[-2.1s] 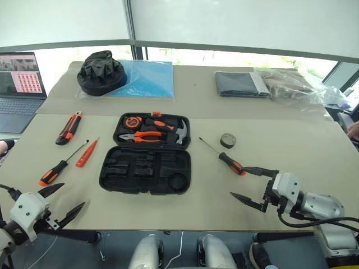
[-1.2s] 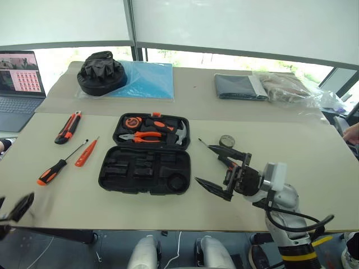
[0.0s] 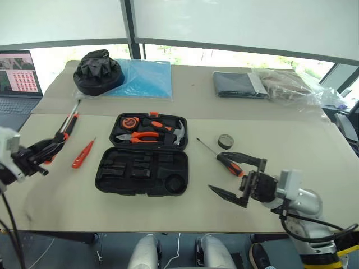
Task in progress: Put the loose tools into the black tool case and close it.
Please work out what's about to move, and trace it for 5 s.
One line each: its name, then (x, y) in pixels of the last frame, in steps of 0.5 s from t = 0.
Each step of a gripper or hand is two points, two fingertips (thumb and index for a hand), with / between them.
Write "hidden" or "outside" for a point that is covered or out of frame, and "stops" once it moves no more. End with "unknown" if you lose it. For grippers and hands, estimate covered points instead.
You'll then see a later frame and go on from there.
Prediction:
black and orange flathead screwdriver: (61, 136) (136, 150) (136, 154) (135, 156) (139, 155) stops
black and orange Phillips screwdriver: (224, 160) (221, 159) (222, 159) (223, 160) (225, 160) (224, 159) (224, 159) (223, 159) (223, 159) (224, 159) (213, 159)
left gripper: (58, 139)/(65, 142) (140, 147)/(141, 151) (140, 151)/(141, 156) (139, 152)/(140, 157) (143, 151)/(144, 155) (143, 151)/(145, 155) (142, 153)/(143, 158) (138, 153)/(140, 169) (134, 154)/(137, 179) (132, 157)/(136, 187) (124, 163)/(130, 192)
right gripper: (219, 154)/(208, 185) (226, 149)/(215, 177) (218, 146)/(208, 173) (211, 147)/(201, 173) (207, 149)/(198, 175) (209, 153)/(199, 177) (216, 151)/(205, 173) (225, 150)/(213, 170) (234, 150)/(221, 168) (235, 154)/(224, 169) (222, 160)/(219, 167)

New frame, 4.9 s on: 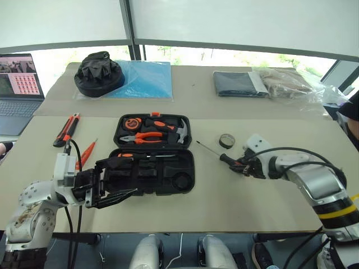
black tool case: (150, 155) (145, 155) (145, 155) (145, 155) (142, 156) (142, 156) (139, 157) (139, 158) (140, 158) stops
black and orange flathead screwdriver: (141, 156) (136, 158) (136, 158) (135, 158) (133, 159) (134, 159) (130, 161) (130, 161) (131, 160) (133, 159) (134, 159)
black and orange Phillips screwdriver: (225, 159) (164, 160) (161, 160) (160, 162) (158, 165) stops
orange voltage tester pen: (85, 155) (79, 158) (79, 158) (78, 158) (76, 159) (77, 159) (74, 160) (73, 161) (75, 160) (77, 158) (78, 157)
orange and black utility knife: (67, 131) (59, 133) (59, 132) (58, 133) (57, 133) (58, 133) (54, 136) (53, 136) (55, 135) (58, 133) (59, 132)
roll of black tape: (227, 141) hidden hidden hidden hidden hidden (217, 140) (218, 140) (219, 140) stops
left gripper: (134, 159)/(137, 189) (85, 177)/(98, 201) (82, 176)/(96, 199) (83, 171)/(97, 196) (84, 172)/(97, 195) (85, 170)/(98, 193) (84, 170)/(98, 192) (63, 171)/(83, 188) (27, 183)/(55, 185) (54, 160)/(77, 163) (78, 155)/(83, 157)
right gripper: (234, 161)/(230, 168) (176, 156)/(174, 166) (168, 157)/(167, 163) (165, 159)/(165, 165) (164, 156)/(168, 173) (155, 160)/(154, 164) (151, 161)/(151, 165) (156, 149)/(154, 159) (185, 145)/(179, 171) (190, 136)/(183, 168) (178, 136)/(172, 168)

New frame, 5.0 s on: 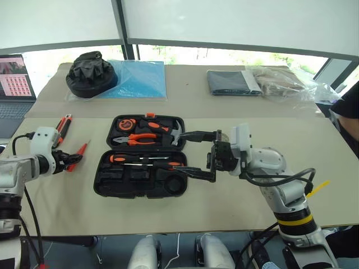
orange voltage tester pen: (78, 157) (86, 142) (123, 175) (124, 170) (125, 170) (127, 169) (128, 168) (127, 168) (126, 169) (123, 171) (129, 168)
left gripper: (78, 155)/(83, 157) (84, 140)/(91, 144) (117, 174)/(118, 180) (120, 168)/(121, 174) (122, 167)/(123, 174) (125, 166)/(126, 173) (129, 165)/(131, 168) (130, 165)/(132, 168) (128, 165)/(130, 168) (73, 154)/(90, 162) (26, 203)/(31, 198)
right gripper: (178, 136)/(172, 168) (183, 141)/(178, 173) (189, 149)/(184, 178) (195, 157)/(190, 183) (194, 157)/(188, 183) (185, 154)/(179, 181) (172, 150)/(166, 179) (170, 150)/(165, 179) (171, 151)/(166, 180) (185, 146)/(177, 174) (195, 133)/(183, 160)

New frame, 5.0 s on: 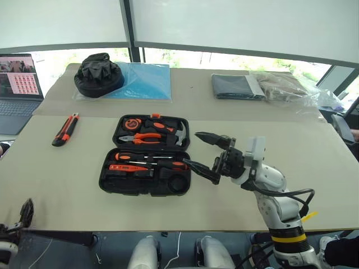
orange and black utility knife: (66, 131) (58, 132) (65, 123) (73, 114) (91, 136) (122, 183) (128, 182) (130, 183) (132, 183) stops
left gripper: (26, 203)/(31, 198) (52, 136)/(64, 136) (59, 127)/(71, 130) (66, 118)/(79, 123) (84, 134)/(92, 146) (114, 176)/(112, 193) (118, 177)/(119, 190) (120, 177)/(122, 189) (123, 176)/(124, 186) (125, 176)/(126, 182) (121, 167)/(124, 175)
right gripper: (195, 133)/(183, 160) (188, 123)/(176, 151) (193, 126)/(179, 154) (197, 128)/(183, 157) (200, 141)/(191, 173) (197, 170)/(197, 205) (194, 171)/(193, 205) (192, 170)/(190, 204) (188, 165)/(186, 198) (185, 161)/(181, 193) (205, 157)/(197, 184)
bystander's hand: (351, 132)/(353, 139) (347, 137)/(344, 140) outside outside outside outside outside outside outside outside outside

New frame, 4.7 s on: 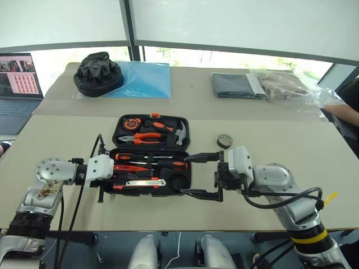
black tool case: (148, 156) (147, 157) (146, 157) (145, 157) (143, 157) (142, 157) (144, 157) (143, 157) stops
black and orange flathead screwdriver: (139, 157) (138, 158) (137, 159) (136, 160) (134, 160) (134, 160) (135, 159) (134, 160) (133, 160) stops
orange voltage tester pen: (128, 168) (128, 170) (127, 170) (126, 171) (125, 172) (125, 172) (126, 171) (125, 172) (124, 173) stops
roll of black tape: (225, 141) (224, 141) (223, 141) (222, 142) (221, 143) (201, 155) (171, 183) stops
left gripper: (127, 175)/(128, 181) (117, 161)/(122, 172) (109, 146)/(118, 165) (116, 151)/(123, 172) (122, 155)/(128, 179) (122, 161)/(127, 189) (115, 172)/(119, 202) (110, 167)/(116, 196) (98, 157)/(104, 175) (97, 146)/(100, 148) (118, 144)/(120, 147)
right gripper: (183, 159)/(180, 191) (219, 155)/(209, 180) (255, 153)/(237, 170) (241, 148)/(228, 162) (227, 143)/(219, 153) (201, 154)/(196, 164) (173, 185)/(170, 197) (174, 182)/(179, 201) (181, 168)/(186, 182) (186, 148)/(185, 150) (184, 151)/(183, 153)

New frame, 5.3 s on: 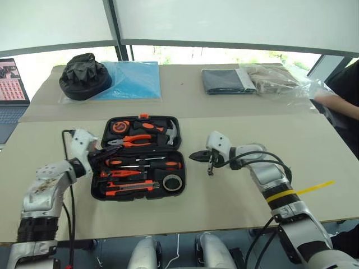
black tool case: (139, 158) (146, 156) (159, 157) (172, 168) (172, 168) (169, 168) (170, 168) (171, 168) (172, 161) (175, 179) (177, 184)
black and orange flathead screwdriver: (130, 161) (136, 159) (149, 159) (162, 169) (162, 170) (158, 170) (159, 170) (160, 170) (162, 165) hidden hidden
black and orange Phillips screwdriver: (155, 165) (161, 164) (174, 165) (187, 175) (187, 177) (183, 177) (184, 177) (185, 177) (187, 169) hidden hidden
orange voltage tester pen: (121, 174) (128, 171) (141, 171) (154, 183) (154, 184) (150, 184) (151, 184) (152, 184) (155, 180) (155, 184) hidden
orange and black utility knife: (130, 188) (135, 186) (149, 186) (163, 198) (162, 200) (159, 200) (160, 200) (161, 200) (165, 194) (164, 197) hidden
roll of black tape: (172, 183) (178, 181) (192, 183) (208, 194) (207, 197) (204, 196) (205, 196) (205, 196) (210, 186) (210, 188) hidden
left gripper: (121, 145)/(123, 147) (102, 158)/(104, 160) (119, 156)/(120, 159) (135, 161)/(136, 165) (130, 161)/(131, 164) (127, 147)/(127, 150) (131, 148)/(132, 151) (134, 147)/(135, 151) (127, 148)/(129, 152) (121, 166)/(125, 175) (108, 156)/(115, 165)
right gripper: (190, 155)/(189, 157) (185, 149)/(184, 151) (196, 149)/(196, 152) (208, 160)/(208, 164) (215, 163)/(215, 165) (205, 145)/(205, 148) (203, 146)/(203, 149) (204, 146)/(204, 149) (209, 139)/(209, 144) (223, 161)/(224, 172) (237, 188)/(234, 198)

